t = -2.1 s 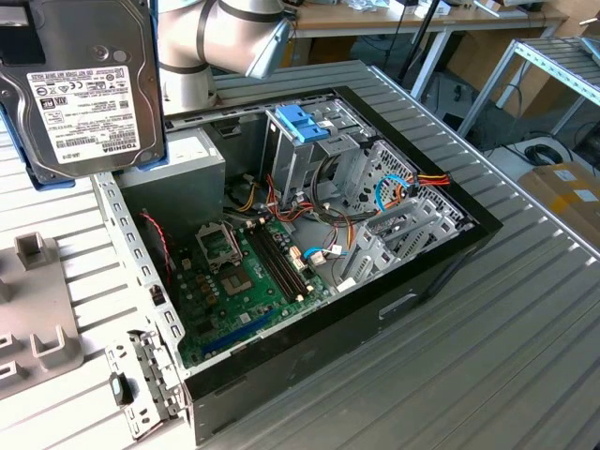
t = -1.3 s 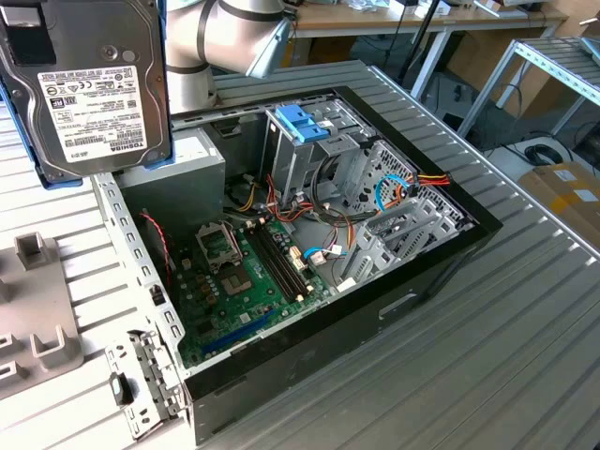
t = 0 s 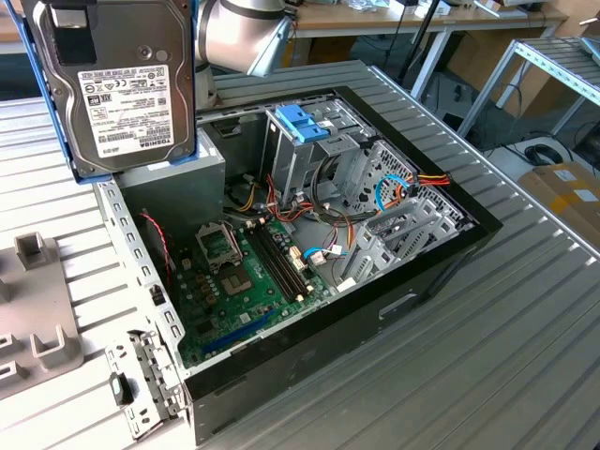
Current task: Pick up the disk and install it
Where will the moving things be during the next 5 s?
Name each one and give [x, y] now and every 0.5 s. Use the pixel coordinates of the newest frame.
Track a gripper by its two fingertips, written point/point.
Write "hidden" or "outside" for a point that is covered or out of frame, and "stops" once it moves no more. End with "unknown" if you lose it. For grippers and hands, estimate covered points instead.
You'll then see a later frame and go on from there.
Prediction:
hard disk in blue caddy: [117, 78] [121, 78] [124, 77] [128, 77] [132, 77] [135, 77] [138, 77] [140, 76] [143, 76] [148, 76] [153, 75]
gripper: [78, 47]/[86, 65] [81, 47]/[90, 65] [84, 47]/[93, 65] [88, 47]/[97, 65] [91, 47]/[101, 65] [95, 47]/[104, 65] [99, 47]/[108, 65] [102, 47]/[112, 64] [105, 47]/[115, 64] [110, 47]/[120, 64] [115, 47]/[125, 64]

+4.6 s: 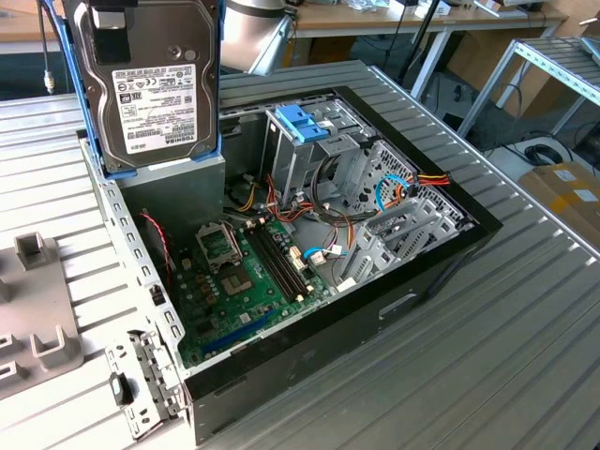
hard disk in blue caddy: [149, 76] [154, 75] [158, 75] [163, 75] [167, 75] [172, 75] [175, 75] [179, 75] [182, 75] [184, 77] [187, 80]
gripper: [111, 47]/[121, 64] [116, 47]/[126, 64] [120, 47]/[130, 64] [123, 46]/[133, 63] [126, 46]/[136, 63] [135, 46]/[146, 63] [140, 46]/[151, 63] [145, 46]/[156, 62] [147, 46]/[159, 62] [149, 49]/[161, 65] [151, 52]/[163, 69]

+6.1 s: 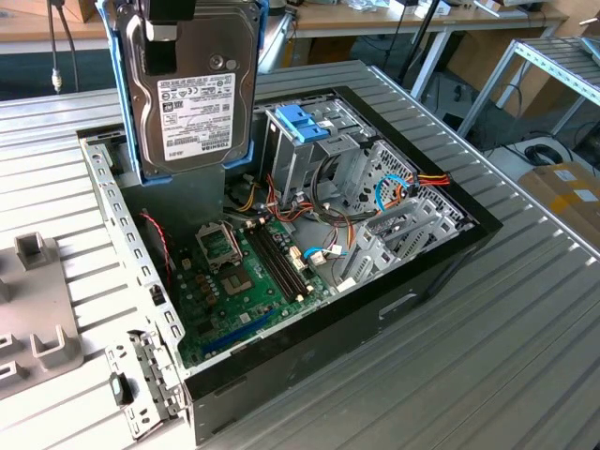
hard disk in blue caddy: [191, 86] [192, 88] [193, 89] [195, 91] [196, 93] [197, 95] [198, 96] [199, 98] [200, 100] stops
gripper: [155, 57]/[167, 74] [156, 58]/[168, 76] [157, 60]/[169, 78] [158, 62]/[170, 80] [159, 64]/[172, 82] [160, 65]/[173, 84] [161, 67]/[174, 85] [162, 68]/[175, 87] [163, 70]/[176, 89] stops

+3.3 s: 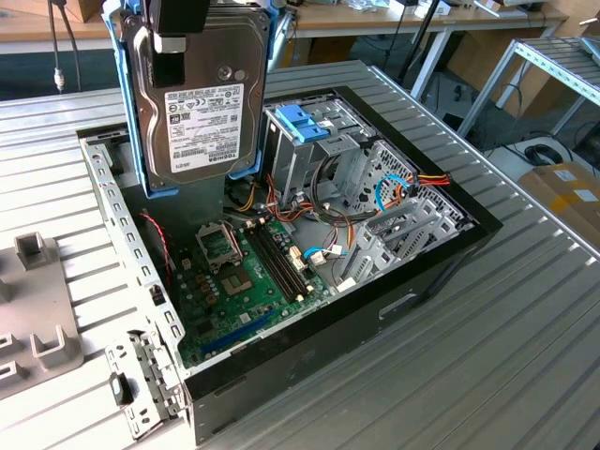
hard disk in blue caddy: [199, 98] [200, 99] [201, 101] [202, 102] [203, 104] [204, 105] [206, 108] [207, 109] [208, 111] [209, 113] [211, 115]
gripper: [162, 68]/[175, 86] [163, 69]/[176, 88] [164, 71]/[177, 90] [165, 73]/[178, 91] [166, 74]/[179, 93] [167, 76]/[181, 95] [169, 78]/[182, 97] [170, 80]/[183, 99] [171, 82]/[185, 102] [173, 84]/[186, 104] [174, 86]/[188, 106]

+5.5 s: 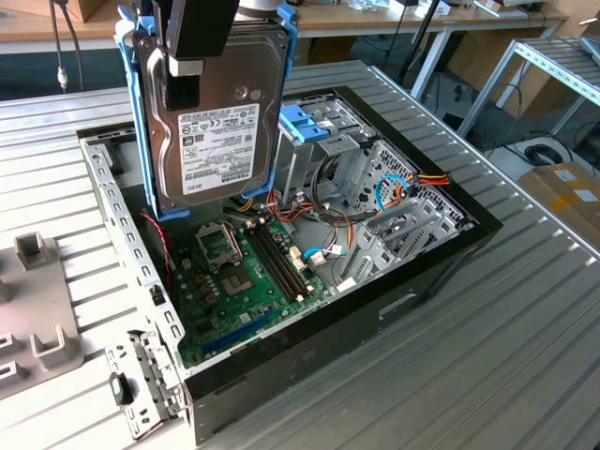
hard disk in blue caddy: [212, 117] [212, 116] [212, 115] [213, 114] [214, 114] [216, 114] [217, 113] [220, 113] [221, 113] stops
gripper: [175, 88]/[189, 108] [177, 90]/[192, 111] [179, 91]/[193, 112] [172, 78]/[186, 102] [173, 78]/[187, 103] [178, 82]/[192, 107] [182, 85]/[196, 109] [184, 85]/[198, 109] [186, 86]/[201, 109] stops

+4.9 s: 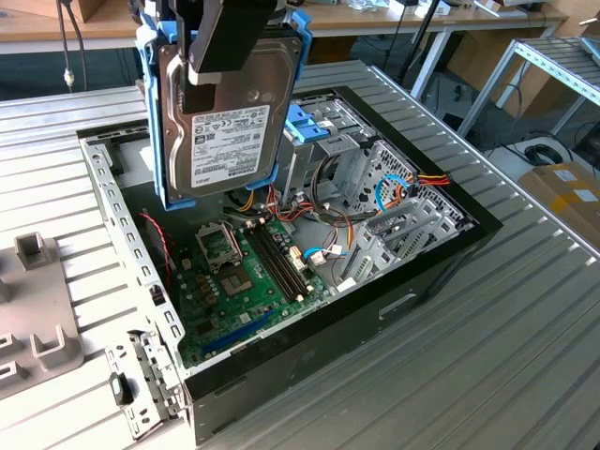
hard disk in blue caddy: [224, 114] [226, 115] [227, 116] [229, 116] [230, 117] [231, 118] [232, 119] [236, 119] [239, 120] stops
gripper: [189, 87]/[204, 110] [191, 87]/[205, 111] [193, 88]/[208, 111] [194, 88]/[209, 112] [195, 89]/[210, 113] [196, 90]/[211, 114] [197, 91]/[212, 115] [200, 92]/[215, 115] [204, 92]/[219, 116] [207, 92]/[222, 116] [209, 93]/[224, 116]

